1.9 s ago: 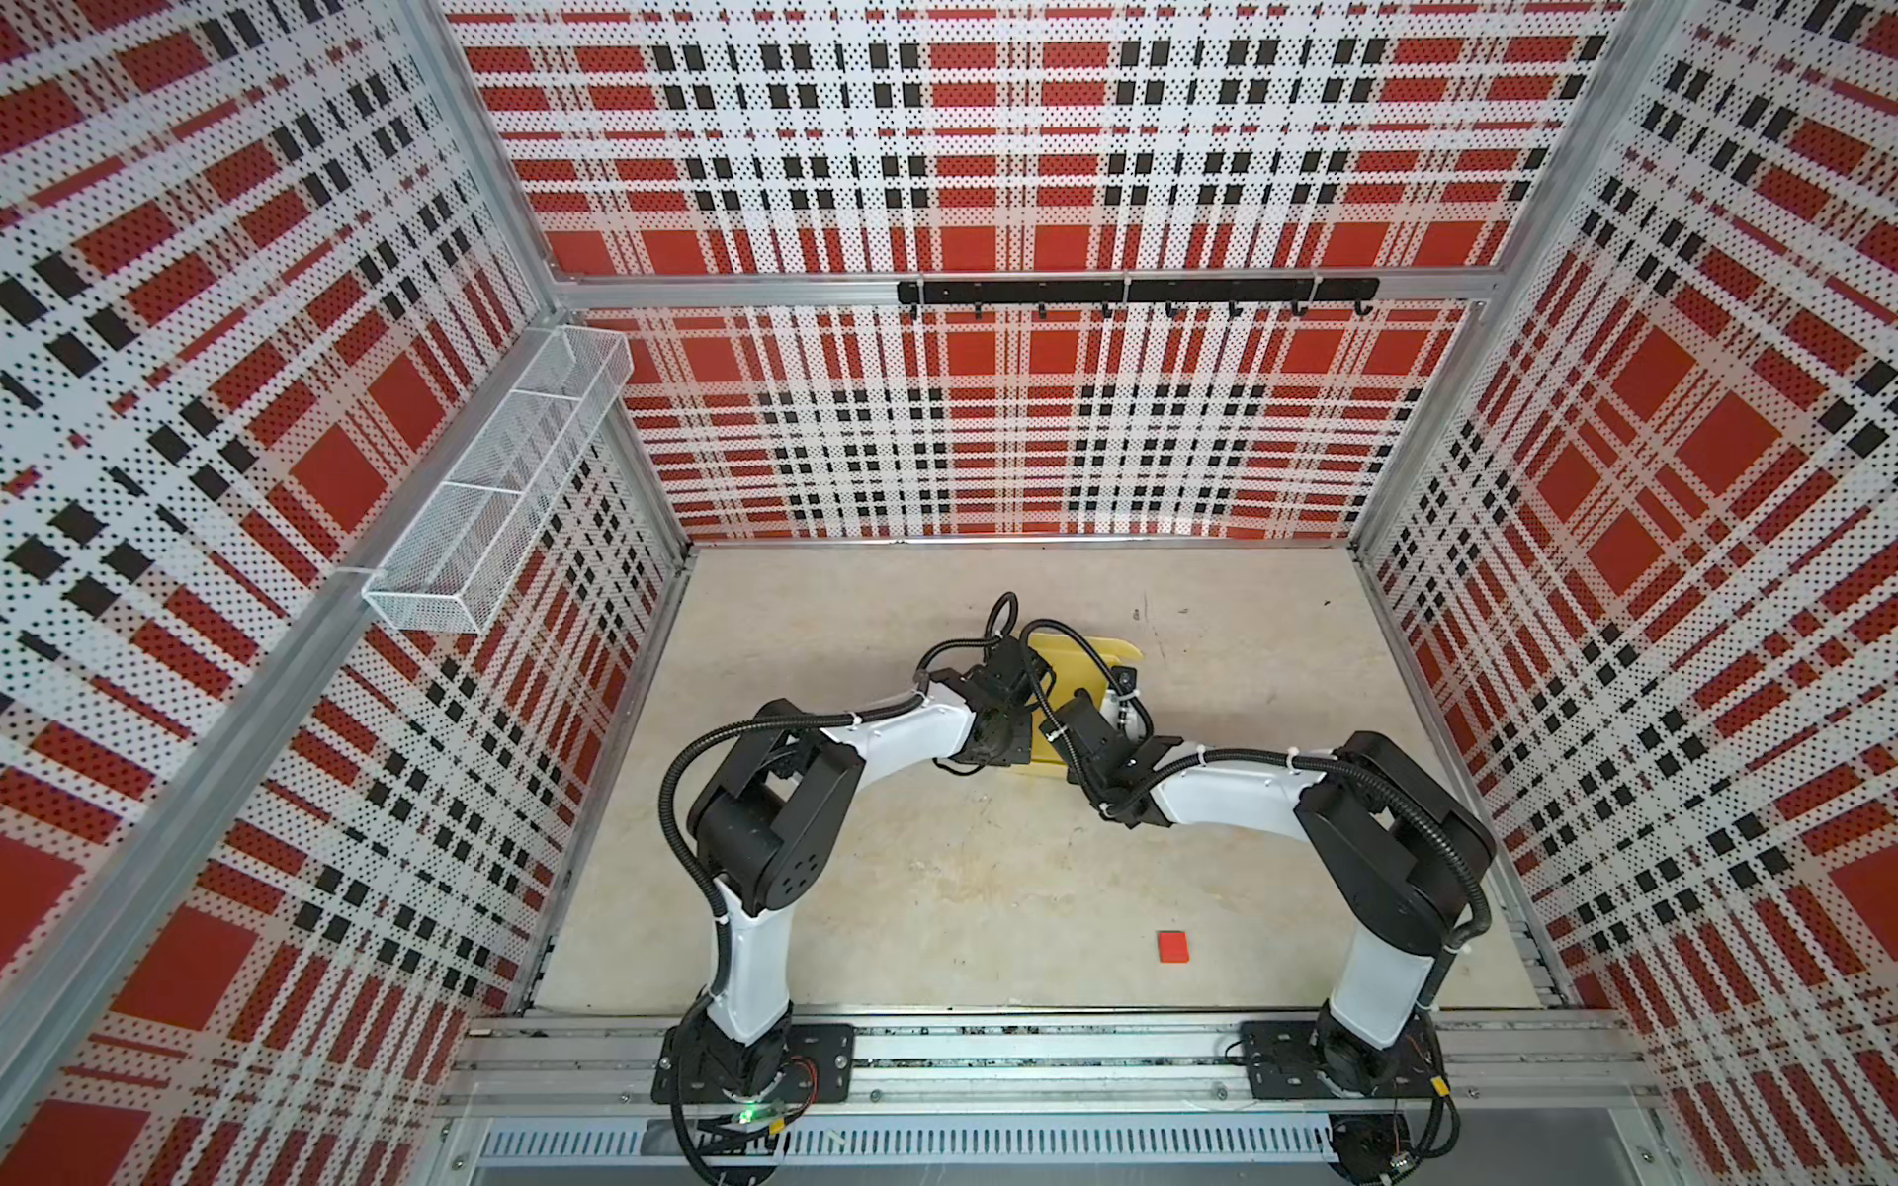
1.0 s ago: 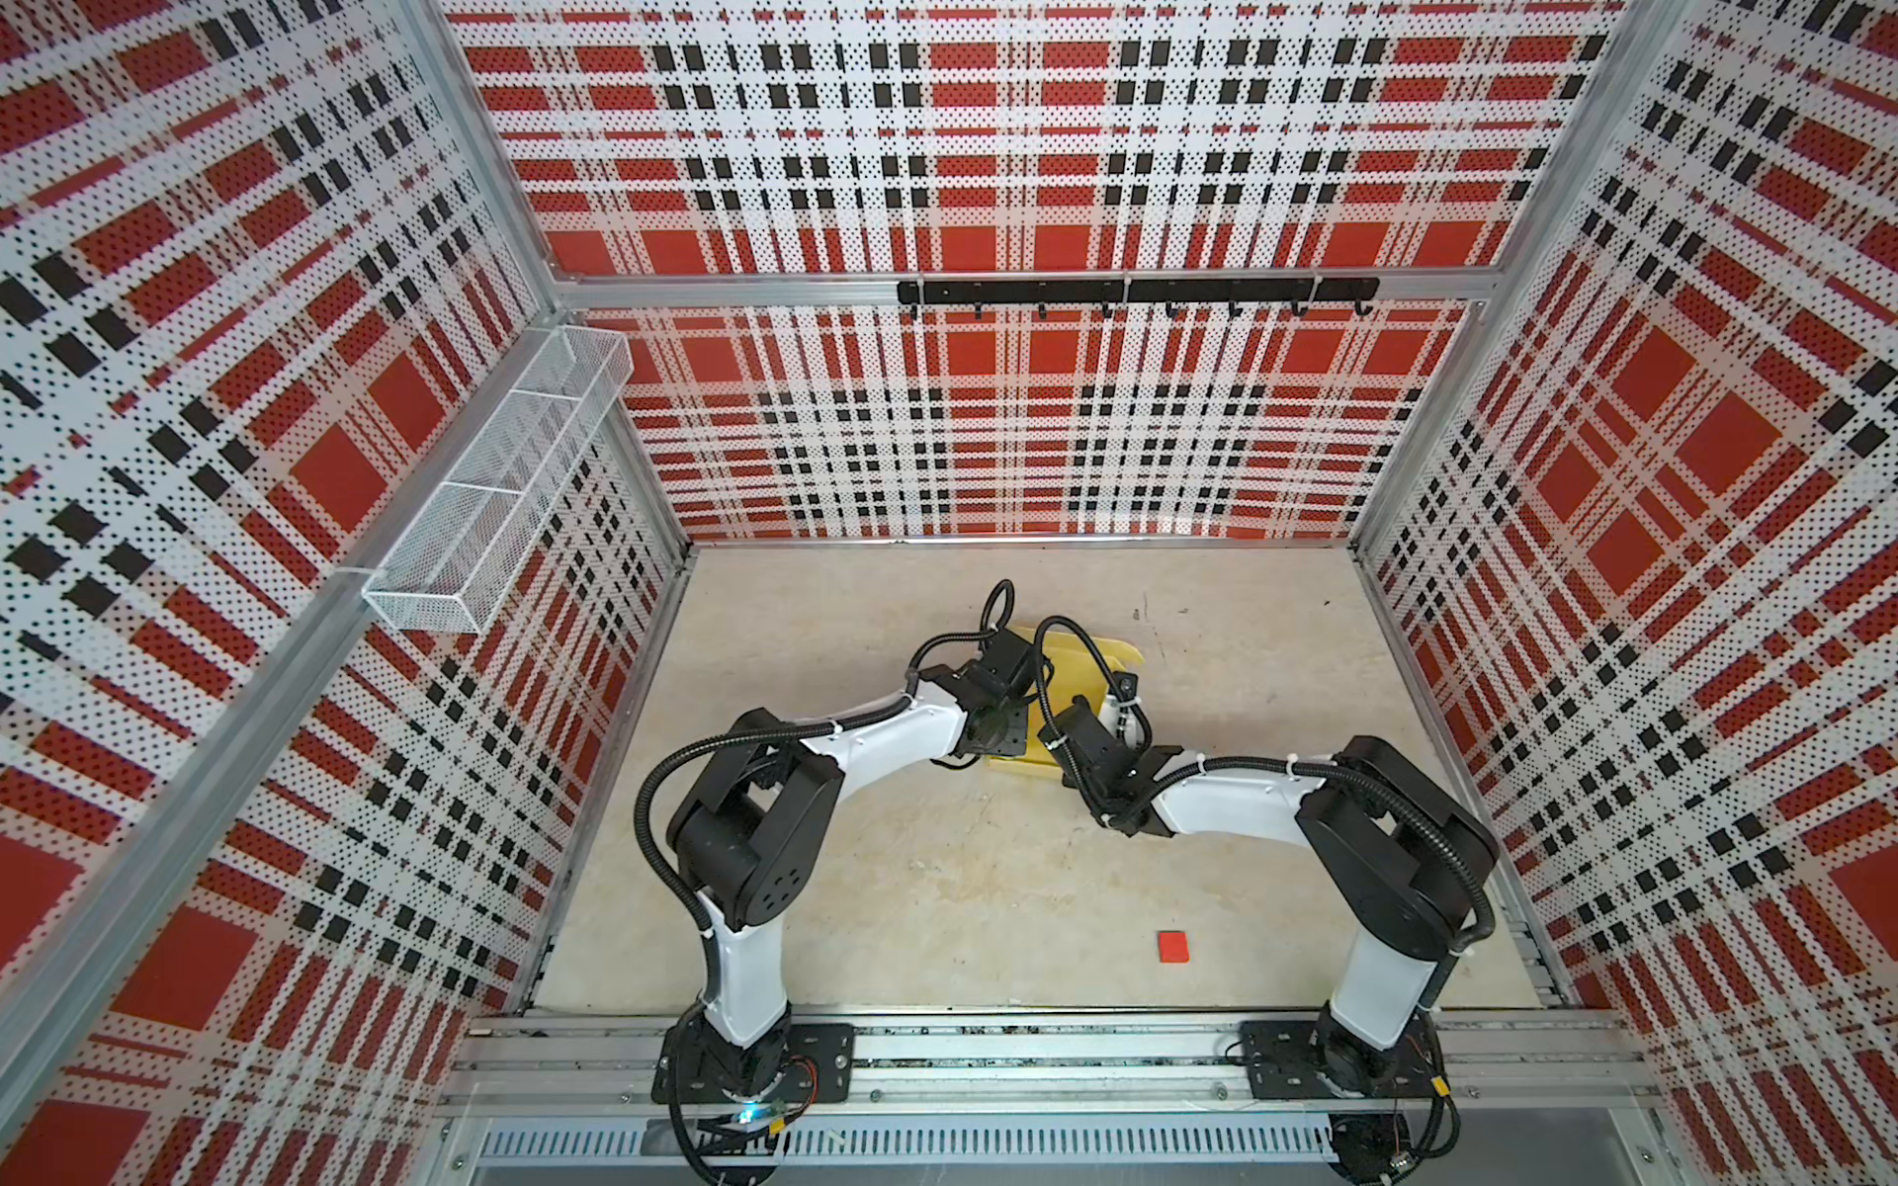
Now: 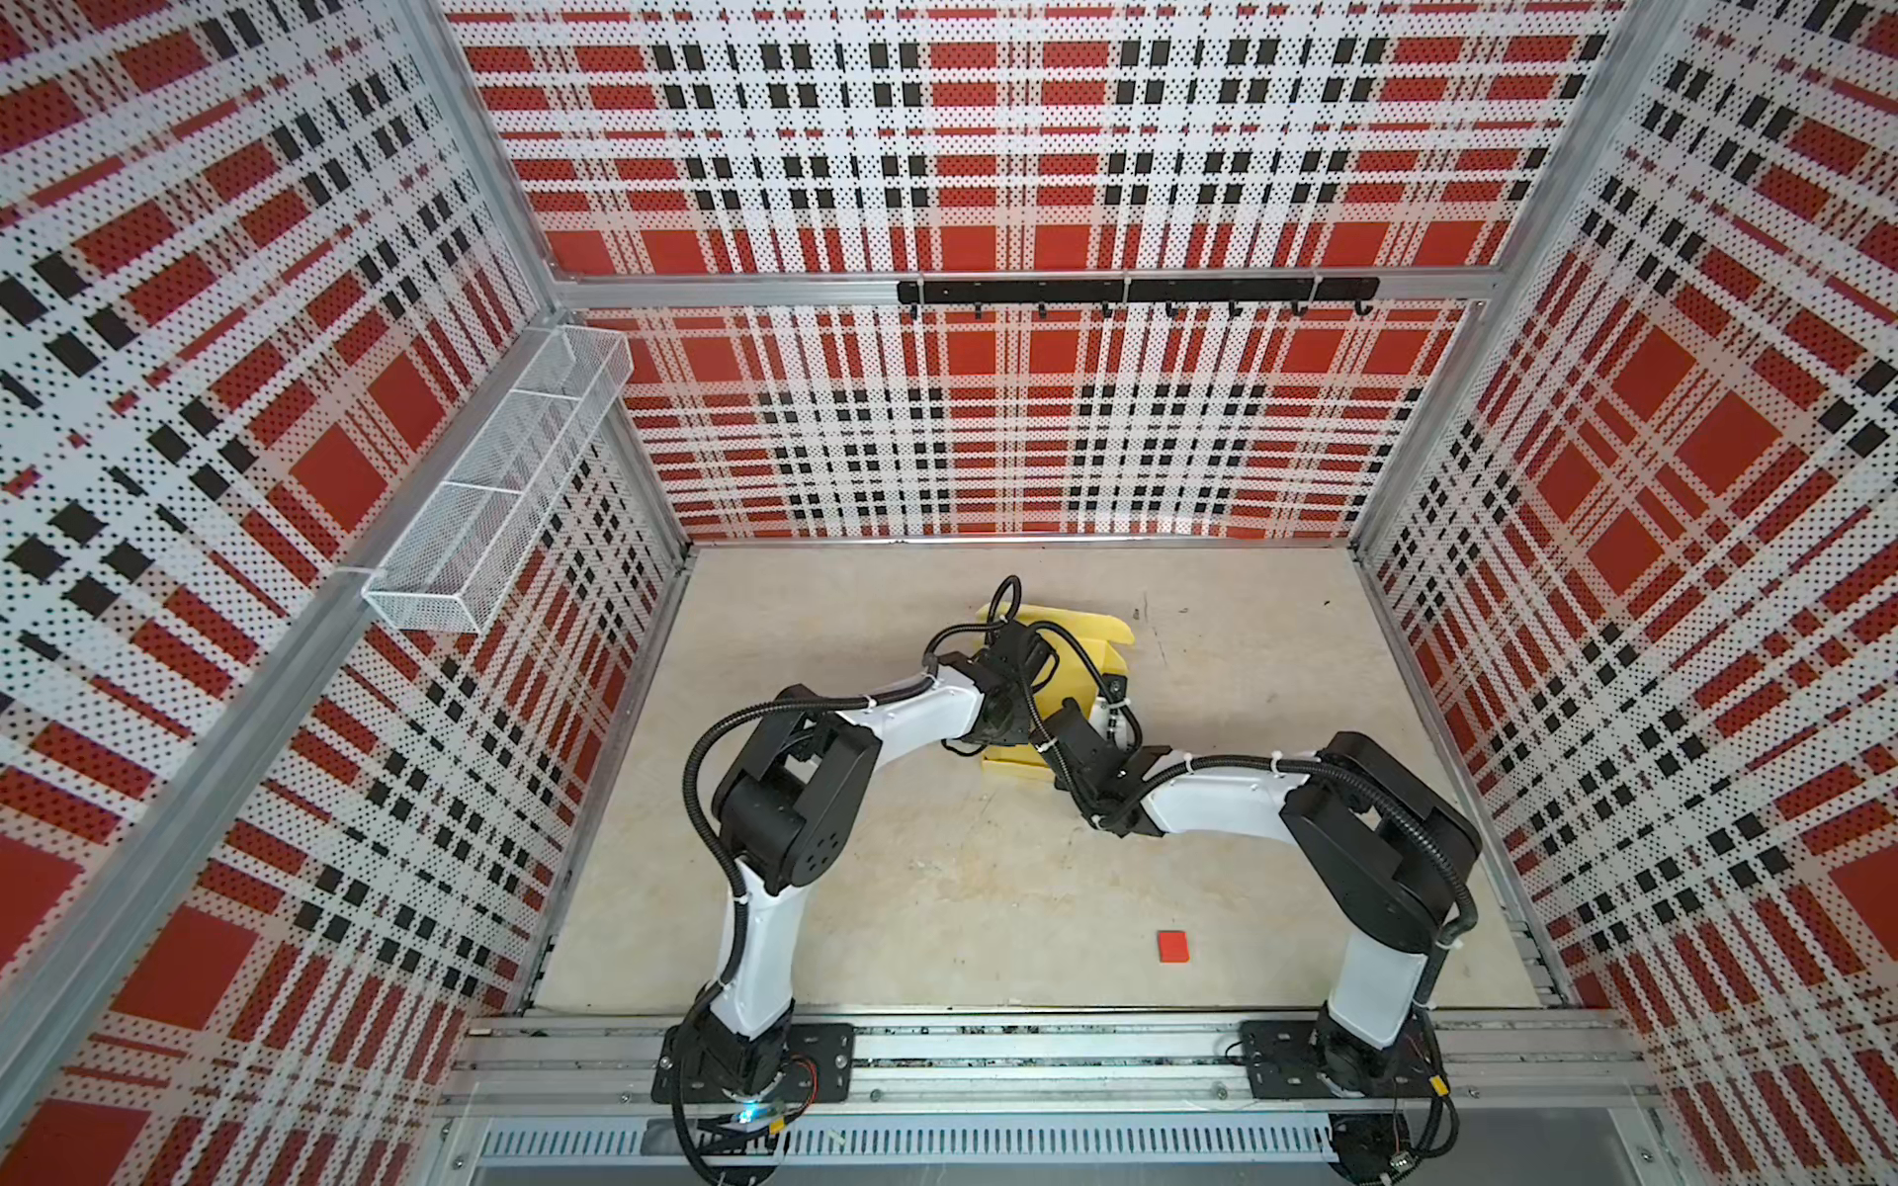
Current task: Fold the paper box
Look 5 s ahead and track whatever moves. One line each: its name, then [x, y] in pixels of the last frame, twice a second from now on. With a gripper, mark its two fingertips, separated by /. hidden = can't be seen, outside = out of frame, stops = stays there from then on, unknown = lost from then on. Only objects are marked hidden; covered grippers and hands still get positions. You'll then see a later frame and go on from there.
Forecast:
left gripper: [1032, 729]/[1023, 741] [1032, 732]/[1023, 744] [1026, 747]/[1014, 759] [1019, 755]/[1007, 764] [1020, 756]/[1008, 763] [1026, 750]/[1014, 756] [1024, 750]/[1012, 757] [1009, 741]/[997, 755] [979, 713]/[968, 734] [942, 692]/[933, 716] [924, 685]/[916, 711]
right gripper: [1050, 759]/[1059, 753] [1050, 759]/[1059, 753] [1050, 759]/[1059, 753] [1052, 759]/[1061, 753] [1053, 759]/[1062, 753] [1071, 768]/[1080, 754] [1114, 804]/[1120, 778] [1122, 814]/[1126, 782] [1116, 871]/[1122, 841] [1127, 932]/[1136, 904] [1149, 957]/[1170, 936]

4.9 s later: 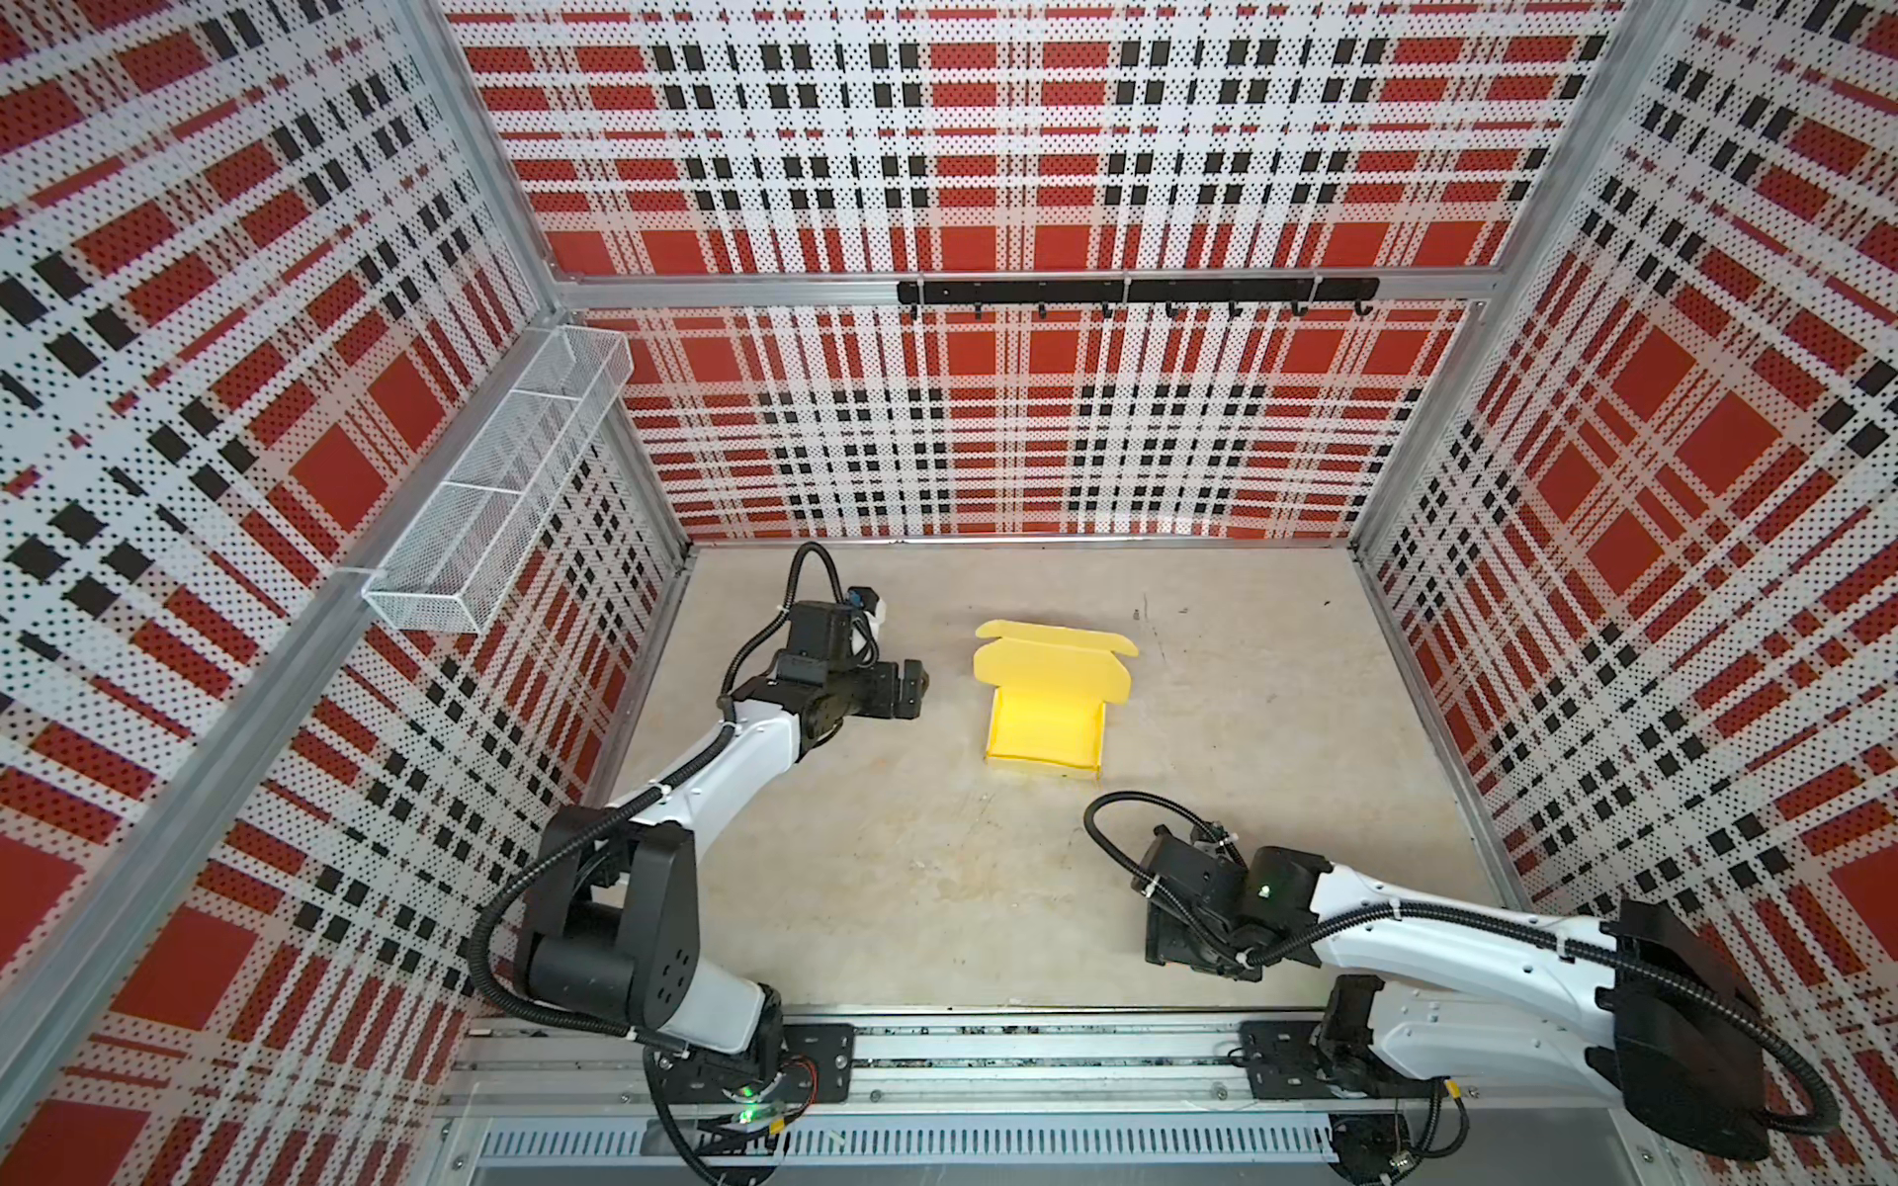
right gripper: [1151, 958]/[1171, 937] [1145, 952]/[1164, 932] [1139, 946]/[1156, 927] [1133, 940]/[1148, 922] [1093, 893]/[1107, 876] [1055, 828]/[1070, 812] [1039, 764]/[1056, 751] [1041, 735]/[1059, 723] [1045, 731]/[1060, 711] [1059, 731]/[1068, 700] [1088, 728]/[1091, 693]

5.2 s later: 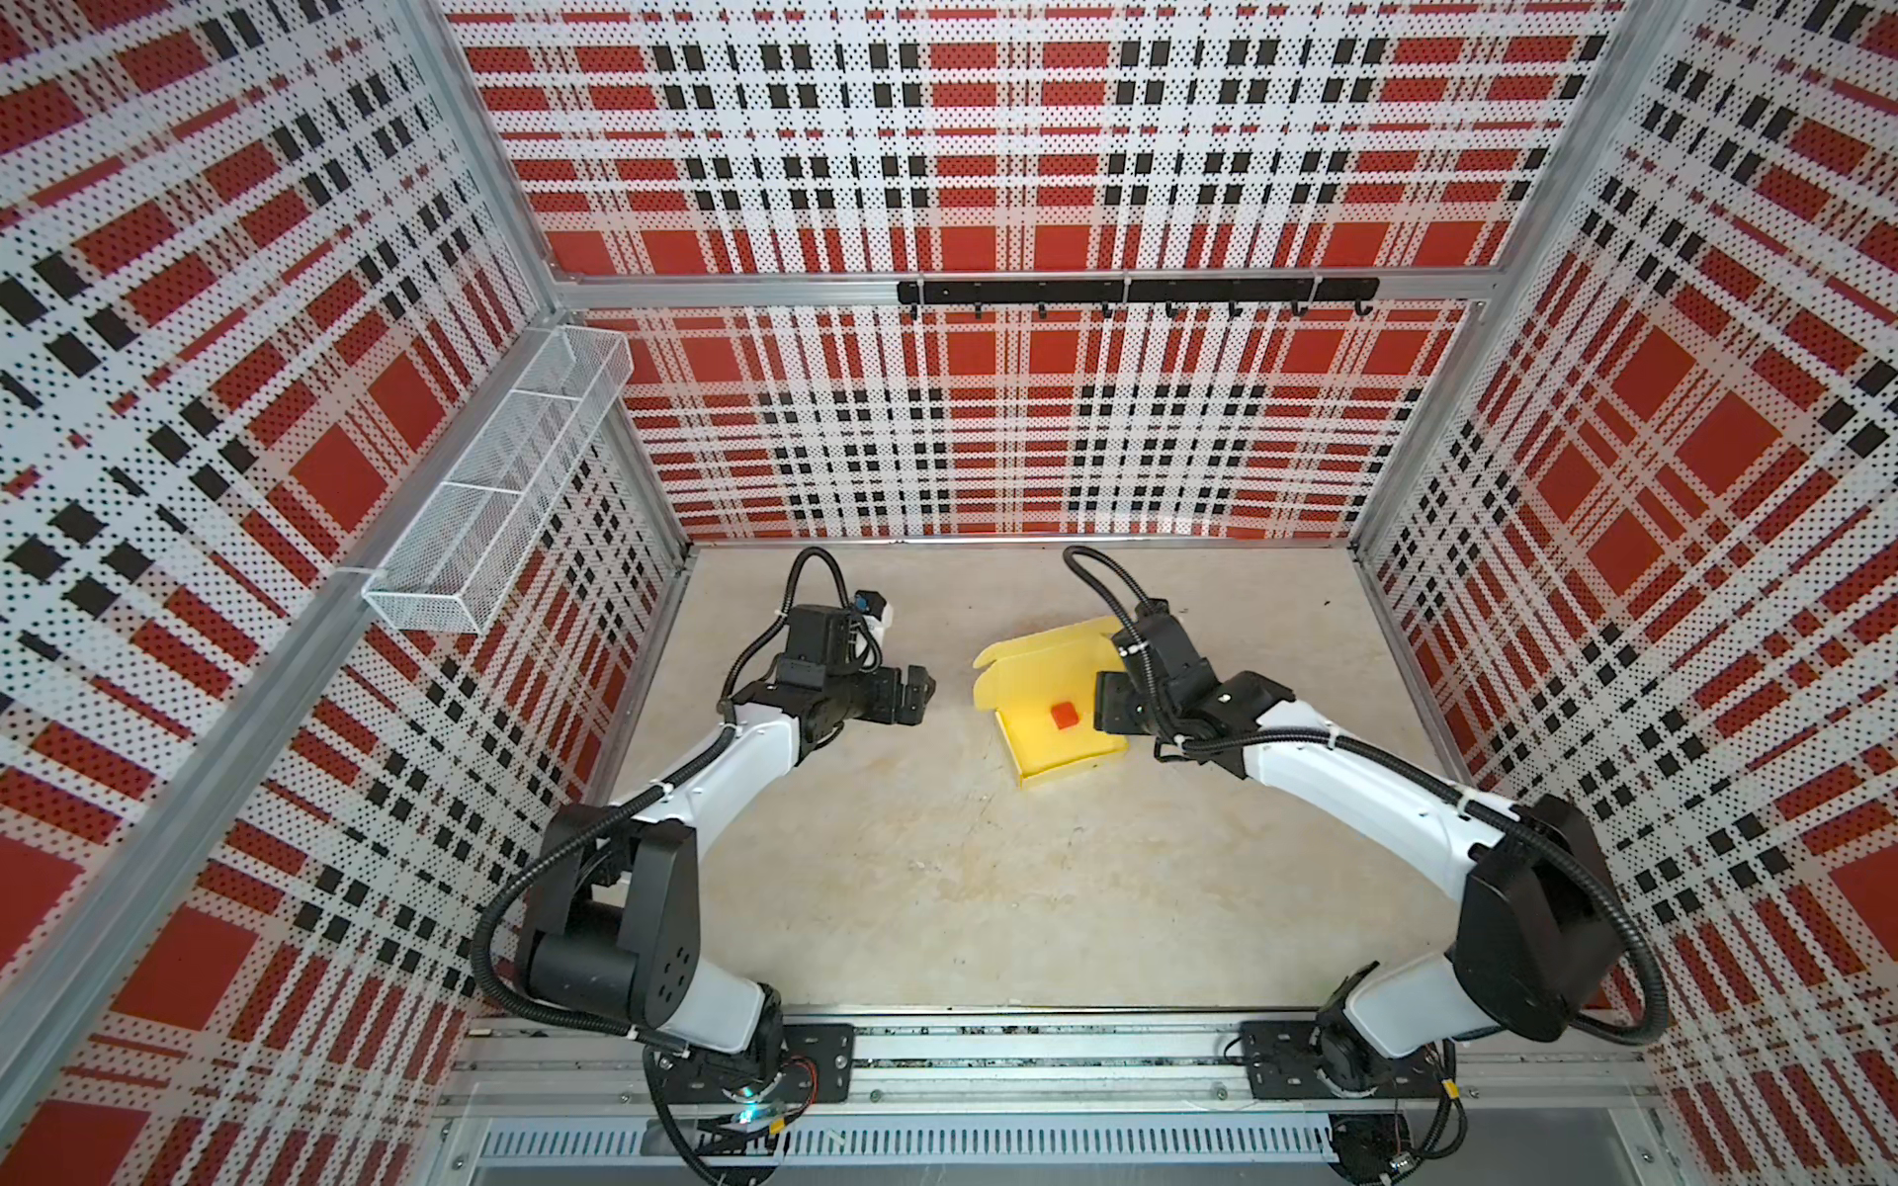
yellow paper box: [1053, 700] [1053, 700] [1052, 700] [1048, 703] [1040, 711] [1028, 720] [1019, 726] [1013, 731] stops
small red square block: [1065, 715] [1065, 715] [1063, 714] [1056, 713] [1047, 717] [1037, 726] [1029, 733] [1024, 740] [1023, 745] [1028, 753] [1035, 759]
left gripper: [934, 688]/[922, 718] [955, 696]/[934, 732] [970, 703]/[943, 742] [976, 699]/[948, 740] [986, 703]/[957, 744] [970, 696]/[942, 734] [957, 695]/[933, 727] [951, 701]/[932, 729] stops
right gripper: [1100, 726]/[1100, 691] [1125, 660]/[1127, 637] [1124, 617]/[1127, 605] [1108, 626]/[1112, 614] [1098, 649]/[1105, 638] [1089, 666]/[1096, 655] [1082, 678]/[1088, 667] [1075, 686]/[1084, 676] [1075, 694]/[1084, 685] [1081, 711]/[1090, 701] [1092, 731]/[1099, 719]

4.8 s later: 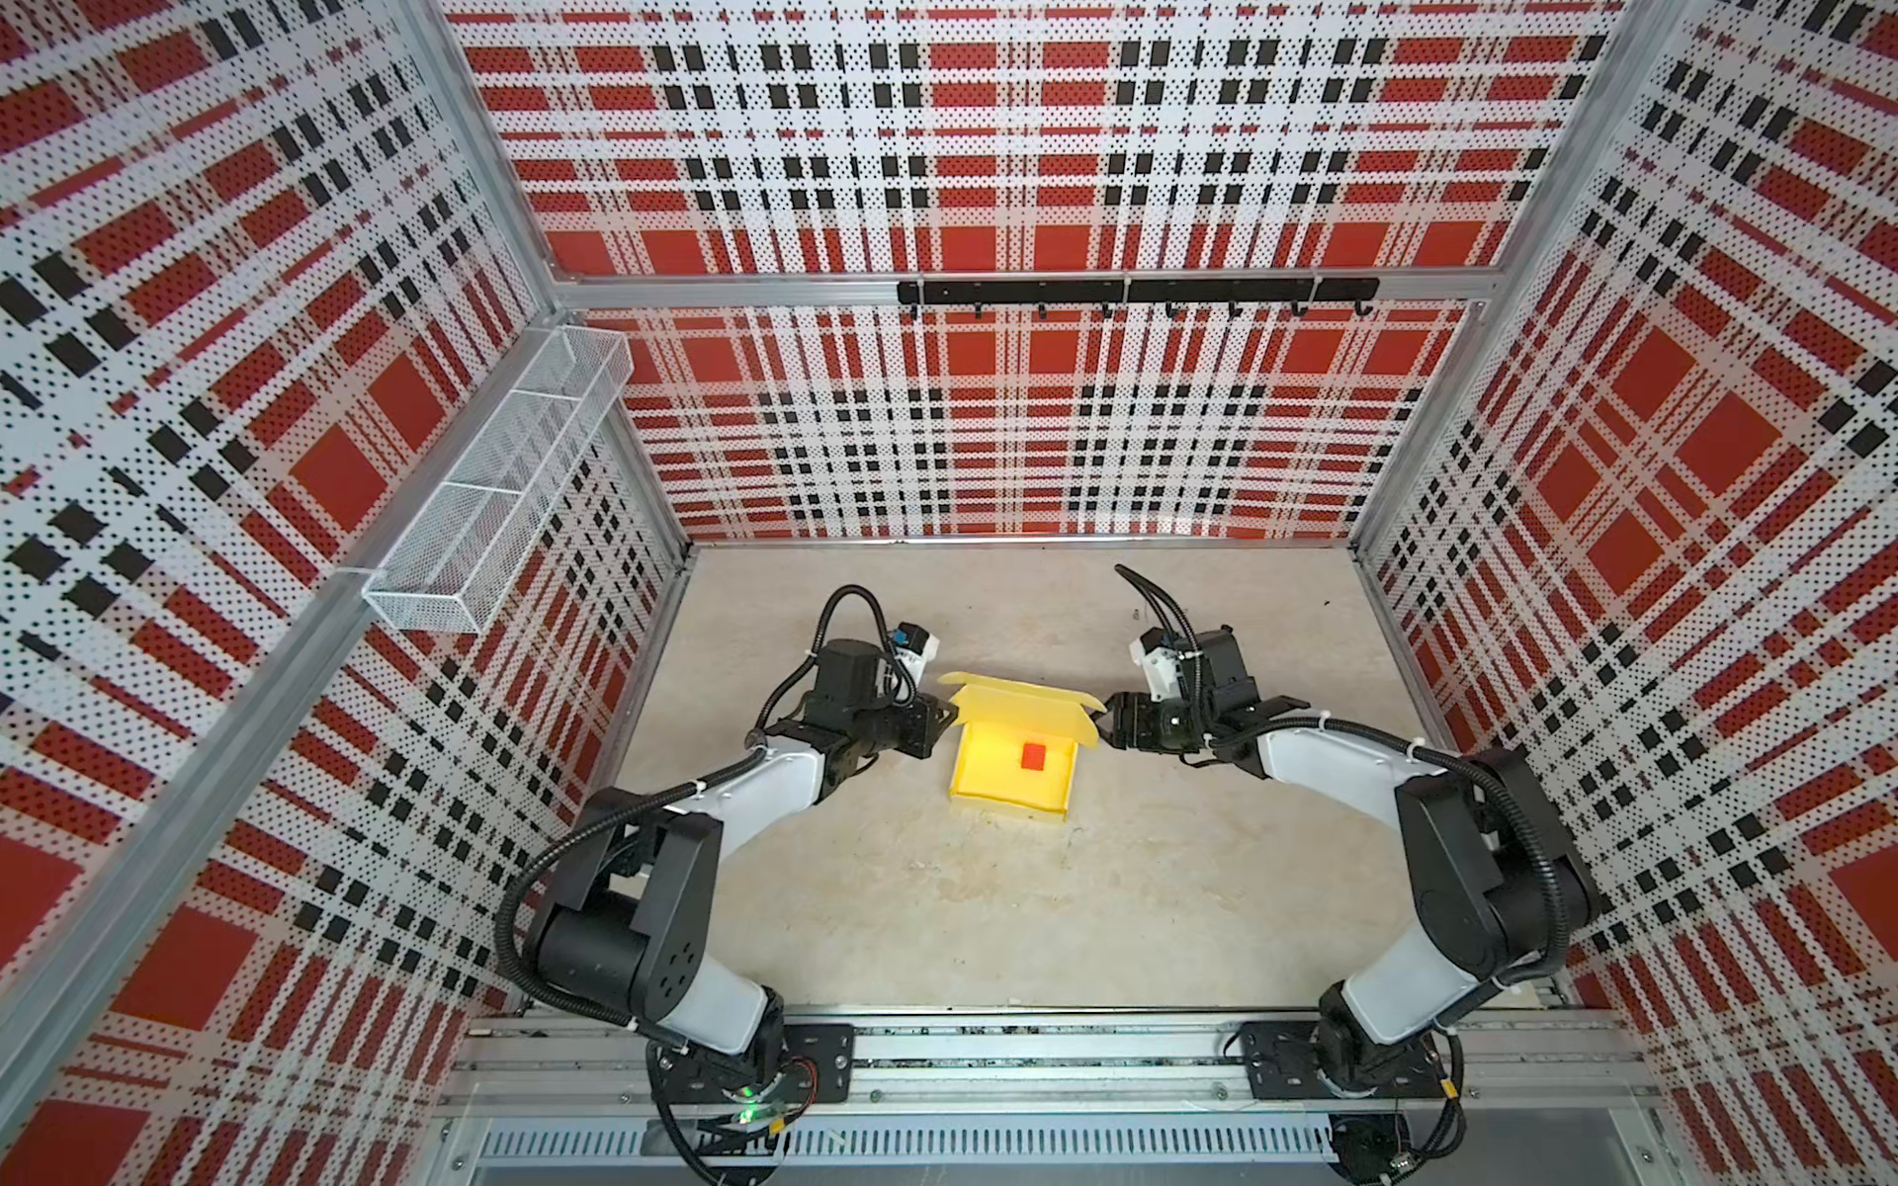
yellow paper box: [1017, 741] [1022, 744] [1002, 759] [994, 765] [994, 767] [1008, 763] [1011, 762] [997, 767] stops
small red square block: [1032, 756] [1039, 763] [1017, 786] [1011, 792] [1010, 794] [1021, 790] [1025, 789] [1014, 796] stops
right gripper: [1088, 723]/[1097, 712] [1098, 743]/[1102, 729] [1079, 774]/[1082, 756] [1065, 787]/[1085, 754] [1065, 791]/[1087, 756] [1082, 789]/[1110, 754] [1090, 777]/[1118, 746] [1065, 793]/[1087, 758] [1052, 809]/[1070, 764] [1040, 829]/[1060, 779] [1033, 826]/[1054, 783]

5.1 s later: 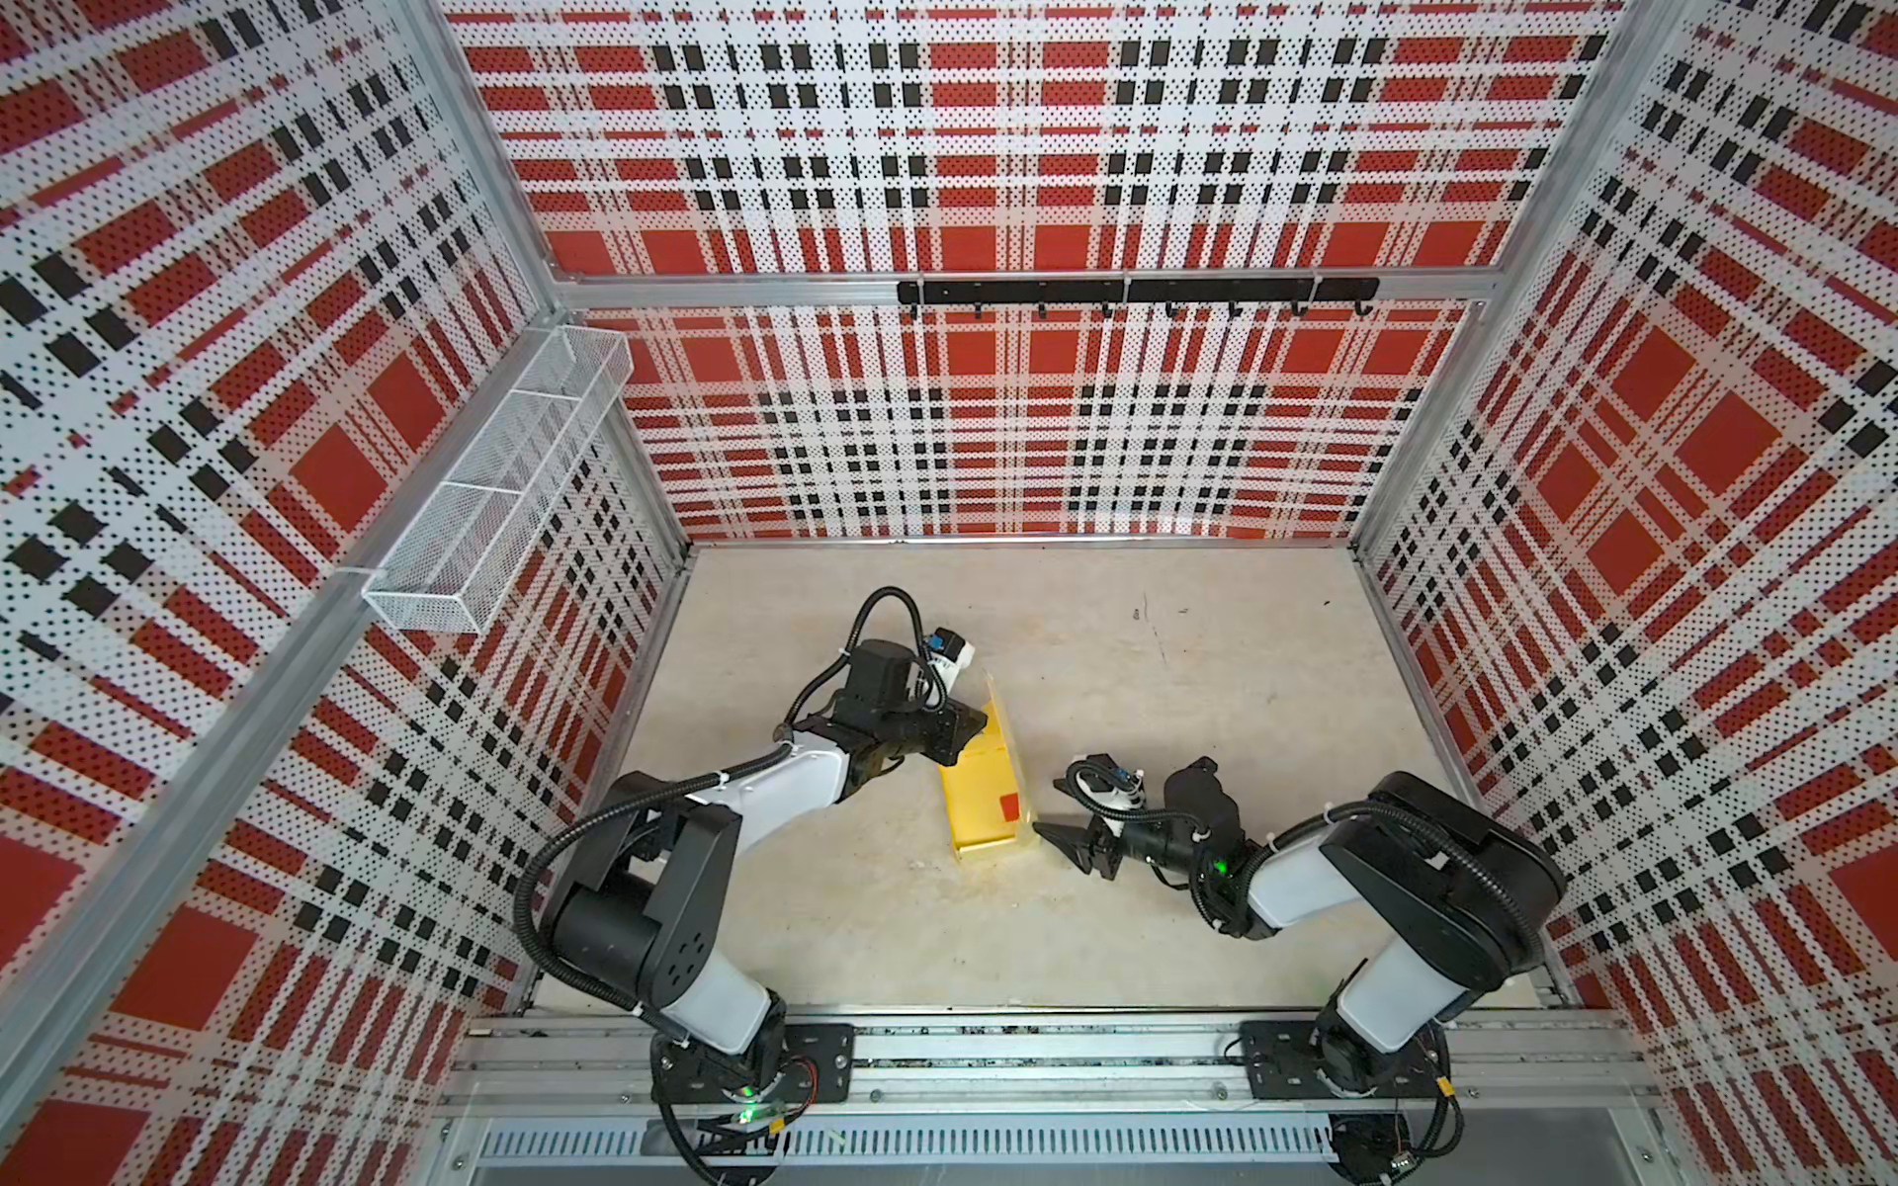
yellow paper box: [985, 771] [979, 761] [974, 752] [970, 744] [970, 744] [982, 744] [1005, 738] stops
left gripper: [988, 718]/[967, 744] [988, 719]/[967, 745] [988, 720]/[967, 746] [982, 716]/[961, 743] [952, 694]/[929, 725] [952, 685]/[925, 720] [999, 712]/[964, 744] [1011, 682]/[970, 706] [1000, 677]/[963, 694] [994, 669]/[961, 686] [1017, 685]/[979, 703]
right gripper: [1032, 824]/[1053, 783] [1029, 821]/[1052, 777] [1026, 818]/[1051, 772] [1016, 815]/[1043, 765] [979, 813]/[1010, 752] [991, 780]/[1047, 720] [1050, 768]/[1091, 729] [1082, 774]/[1127, 741] [1075, 786]/[1120, 746] stops

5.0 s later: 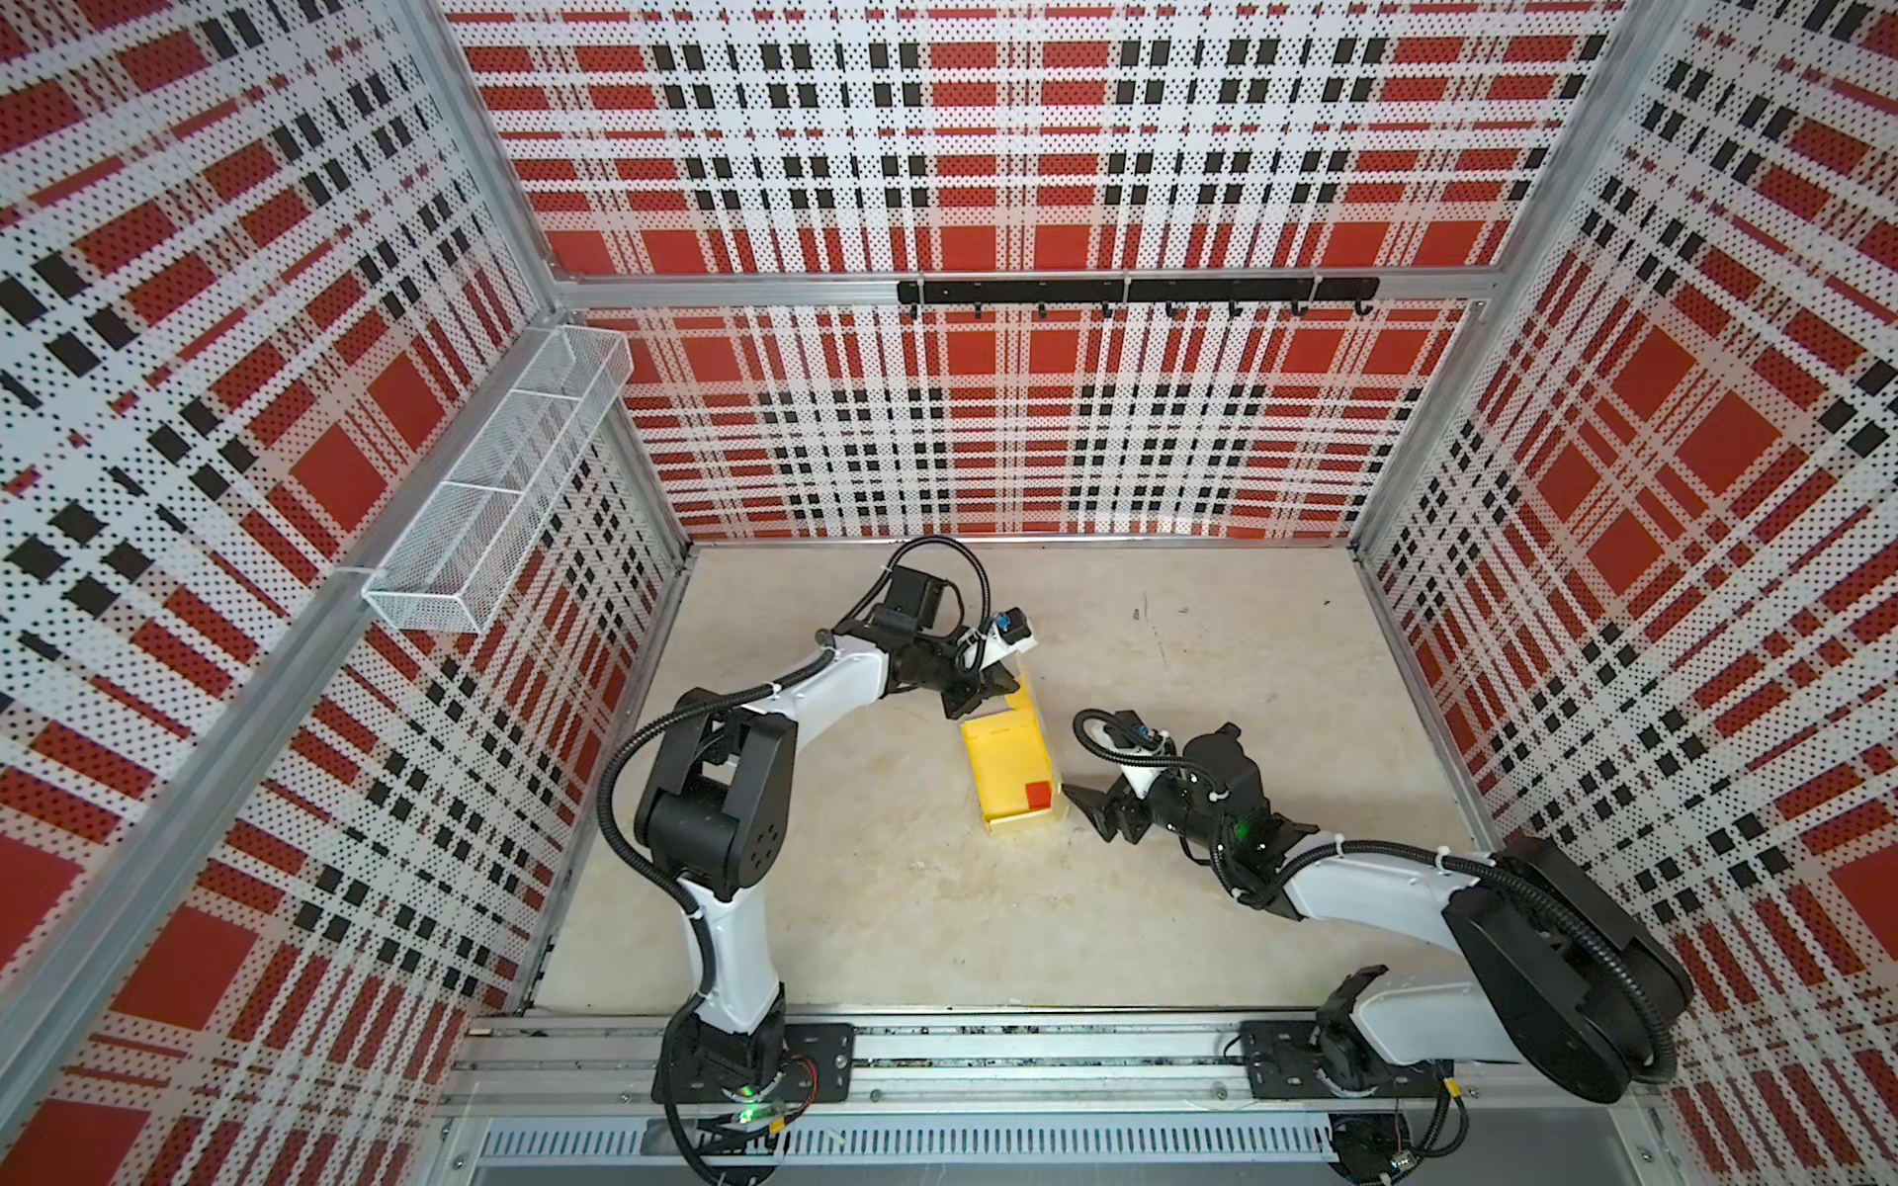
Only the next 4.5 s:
left gripper: [1017, 685]/[979, 703] [1017, 682]/[979, 703] [1020, 683]/[982, 704] [1020, 688]/[982, 712] [1032, 703]/[993, 726] [1017, 706]/[985, 735] [986, 729]/[962, 754] [970, 726]/[946, 756] [945, 718]/[921, 745] [988, 729]/[961, 750]
right gripper: [1062, 786]/[1106, 747] [1057, 798]/[1101, 752] [1046, 804]/[1086, 760] [1041, 804]/[1074, 762] [1053, 812]/[1071, 771] [1059, 818]/[1065, 777] [1042, 823]/[1050, 782] [1031, 818]/[1040, 779] stops

